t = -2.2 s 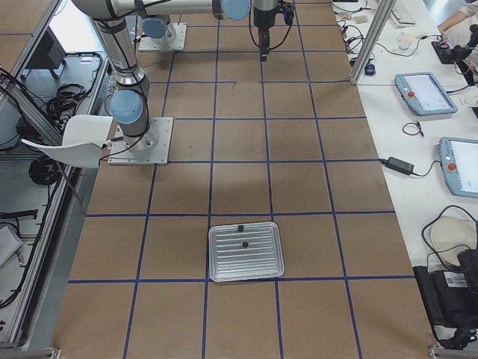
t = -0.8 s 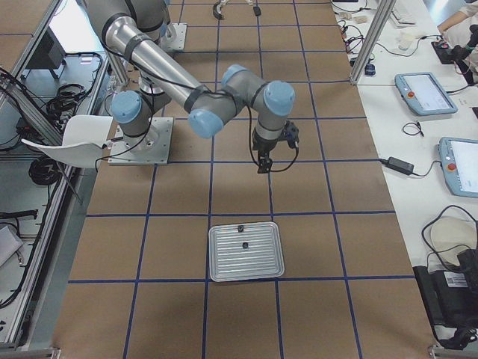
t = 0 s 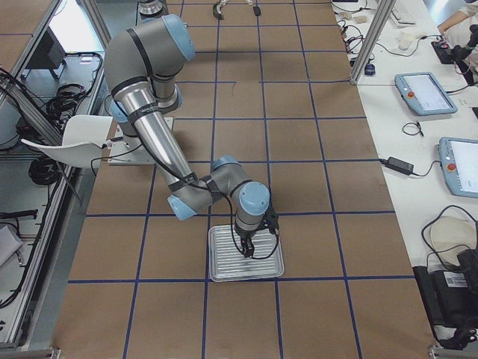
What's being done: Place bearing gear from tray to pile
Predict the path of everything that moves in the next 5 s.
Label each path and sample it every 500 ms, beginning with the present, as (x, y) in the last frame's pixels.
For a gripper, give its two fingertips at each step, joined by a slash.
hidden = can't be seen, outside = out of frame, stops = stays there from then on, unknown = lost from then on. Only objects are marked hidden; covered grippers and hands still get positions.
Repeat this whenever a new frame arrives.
small black bearing gear: hidden hidden hidden hidden hidden hidden hidden (261, 70) (253, 72) (249, 73) hidden
robot's left gripper: outside outside outside outside outside outside outside outside outside outside outside/(250, 3)
robot's right gripper: (240, 230)/(245, 253) (239, 233)/(245, 255) (243, 236)/(248, 255) (244, 241)/(246, 251) (246, 243)/(248, 249) (271, 205)/(274, 210) (282, 120)/(284, 125) (265, 70)/(266, 73) (250, 66)/(251, 68) (256, 61)/(259, 70) (272, 76)/(281, 88)

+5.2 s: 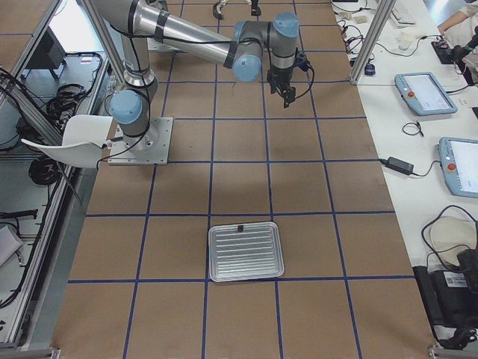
small black bearing gear: (240, 228) (240, 228) (240, 228) (240, 228) (240, 228) (240, 228) (240, 228) hidden hidden hidden (265, 141)
robot's left gripper: (253, 3)/(253, 12) (257, 30)/(254, 41) (255, 50)/(251, 61) (255, 60)/(251, 70) (254, 63)/(250, 73) (253, 64)/(250, 72) (252, 65)/(249, 72) (249, 68)/(248, 71) (252, 64)/(251, 67) (261, 39)/(260, 42) (258, 8)/(259, 10)
robot's right gripper: (274, 91)/(286, 104) (264, 145)/(281, 160) (240, 195)/(261, 207) (232, 220)/(256, 223) (229, 227)/(252, 226) (233, 231)/(256, 230) (230, 228)/(252, 227) (232, 229)/(248, 228) (238, 230)/(245, 229) (246, 212)/(254, 213) (260, 149)/(266, 152)

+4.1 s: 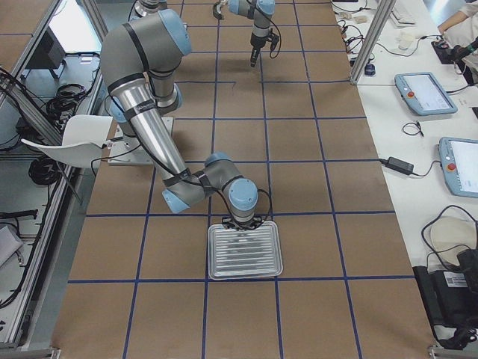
small black bearing gear: hidden hidden (265, 138) (257, 100) (252, 78) (249, 76) stops
robot's left gripper: (253, 61)/(252, 64) (261, 32)/(262, 34) (256, 3)/(256, 6) outside/(246, 1) (244, 3)/(245, 6) (241, 4)/(242, 6) (241, 0)/(243, 8) outside/(261, 7) (272, 18)/(272, 28) (263, 44)/(261, 55) (254, 56)/(251, 66)
robot's right gripper: (238, 229)/(246, 229) (250, 200)/(258, 201) (260, 135)/(267, 138) (258, 90)/(262, 94) (246, 71)/(248, 74) (249, 67)/(251, 72) (269, 61)/(273, 74) (277, 54)/(279, 70) (268, 39)/(270, 55) (267, 43)/(271, 58) (266, 39)/(270, 54)

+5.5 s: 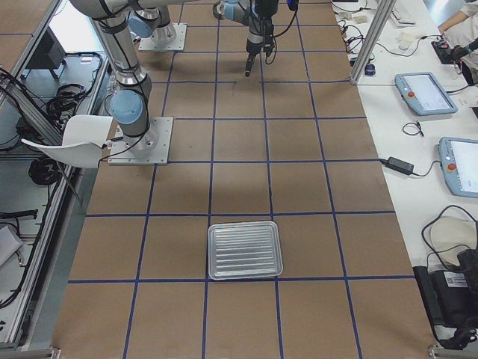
robot's left gripper: (251, 61)/(248, 72) (250, 65)/(246, 74) (248, 68)/(246, 74) (249, 69)/(248, 72) (264, 45)/(264, 48) (268, 10)/(268, 13) outside (247, 2)/(247, 4) (245, 3)/(244, 5) (242, 5)/(242, 7) (242, 4)/(242, 8)
robot's right gripper: (263, 37)/(266, 51) (264, 42)/(268, 57) (263, 48)/(266, 63) (261, 48)/(264, 62) (261, 49)/(263, 64) (260, 50)/(263, 64) (261, 49)/(264, 64) (262, 48)/(265, 63) (265, 43)/(268, 58) stops

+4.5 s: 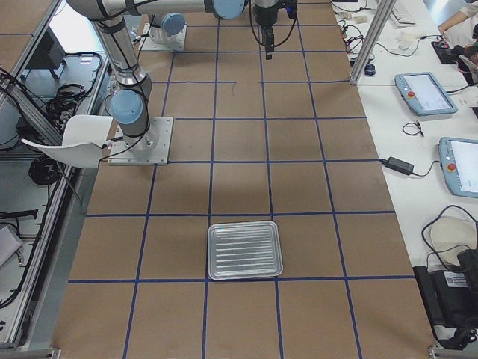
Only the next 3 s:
robot's left gripper: (242, 5)/(242, 7) (242, 4)/(242, 8) outside/(244, 5) outside outside outside outside

